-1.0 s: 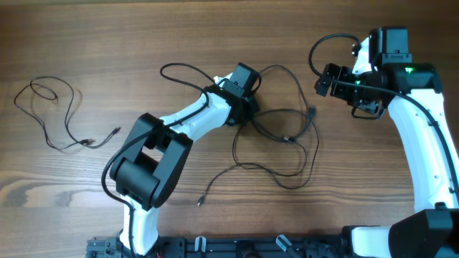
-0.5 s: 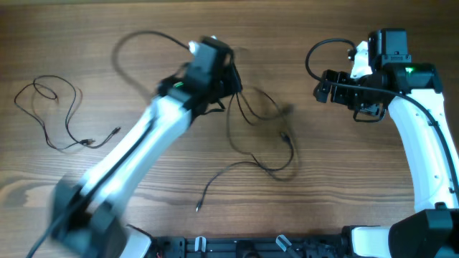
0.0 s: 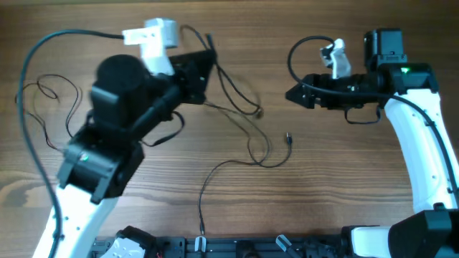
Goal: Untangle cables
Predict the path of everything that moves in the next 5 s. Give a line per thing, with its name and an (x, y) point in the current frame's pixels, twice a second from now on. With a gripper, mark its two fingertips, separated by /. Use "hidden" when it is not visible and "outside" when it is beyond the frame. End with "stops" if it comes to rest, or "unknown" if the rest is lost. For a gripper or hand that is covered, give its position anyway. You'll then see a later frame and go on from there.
thick black cable: (226, 77) (151, 52) (137, 47) (124, 42) stops
long thin black cable: (242, 156) (227, 150) (227, 150) (227, 150) (227, 150) (226, 150) (214, 144) (109, 125) (57, 124) (56, 133) (56, 133)
robot's left gripper: (208, 51)/(208, 50) (134, 18)/(134, 18) outside (84, 36)/(100, 10) (122, 93)/(145, 66) (166, 153)/(188, 139) (171, 128)/(171, 128) outside outside (7, 121)/(14, 81) (108, 112)/(139, 89)
robot's right gripper: (284, 97)/(306, 98) (258, 106)/(281, 101) (259, 105)/(282, 101) (261, 107)/(283, 104) (269, 101)/(297, 101) (271, 100)/(302, 101) (271, 99)/(302, 100) (271, 100)/(302, 101) (271, 100)/(302, 101) (270, 98)/(302, 99) (305, 80)/(350, 73)

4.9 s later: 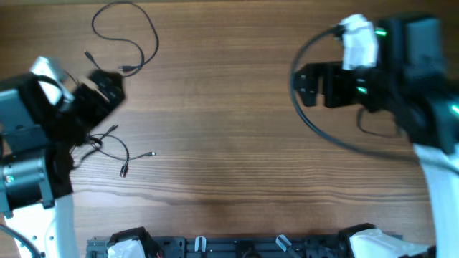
robot's left gripper: (93, 103)/(121, 77) (116, 115)/(147, 94) (116, 115)/(147, 94) (116, 115)/(147, 94) (116, 115)/(147, 94) (116, 115)/(147, 94) (116, 115)/(147, 94) (114, 116)/(146, 95) (111, 113)/(147, 110) (124, 135)/(155, 129) (127, 140)/(157, 134)
robot's right gripper: (294, 79)/(335, 74) (324, 100)/(371, 88) (346, 52)/(401, 43) (336, 110)/(387, 95) (321, 134)/(363, 121) (315, 138)/(351, 129) stops

